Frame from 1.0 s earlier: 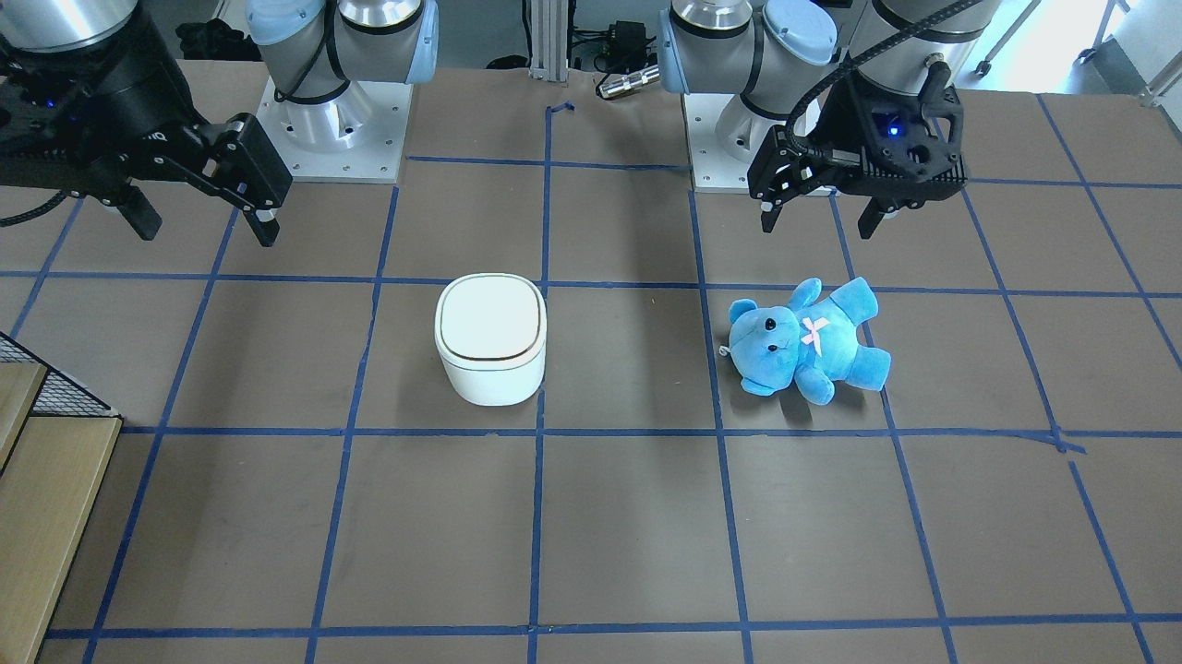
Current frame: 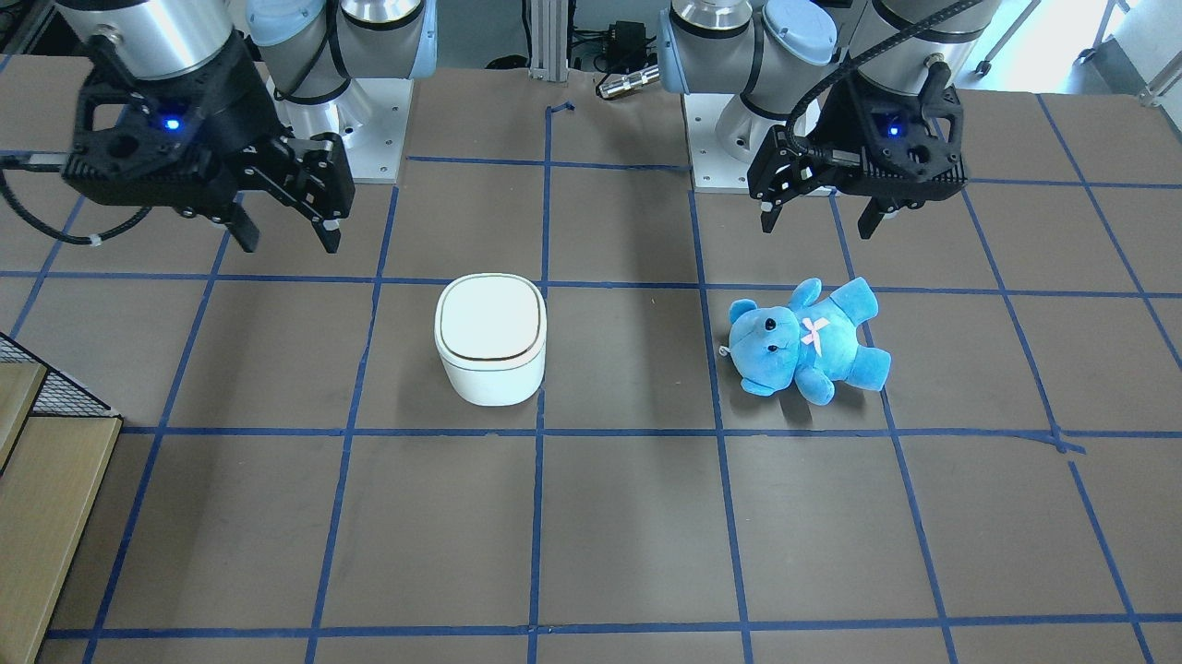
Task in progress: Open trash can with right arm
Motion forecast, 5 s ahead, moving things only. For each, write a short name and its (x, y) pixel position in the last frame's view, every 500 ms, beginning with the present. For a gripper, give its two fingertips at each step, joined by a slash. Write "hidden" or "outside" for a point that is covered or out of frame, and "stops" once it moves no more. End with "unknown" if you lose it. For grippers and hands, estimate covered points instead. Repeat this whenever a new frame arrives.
left gripper: (249, 249)/(332, 251) (339, 277)/(383, 277) (424, 303)/(431, 303) (434, 310)/(442, 310) (445, 318)/(453, 318) (379, 274)/(434, 278) (303, 228)/(407, 236) (259, 226)/(365, 233) (214, 224)/(324, 230) (200, 223)/(310, 229) (200, 223)/(310, 229)

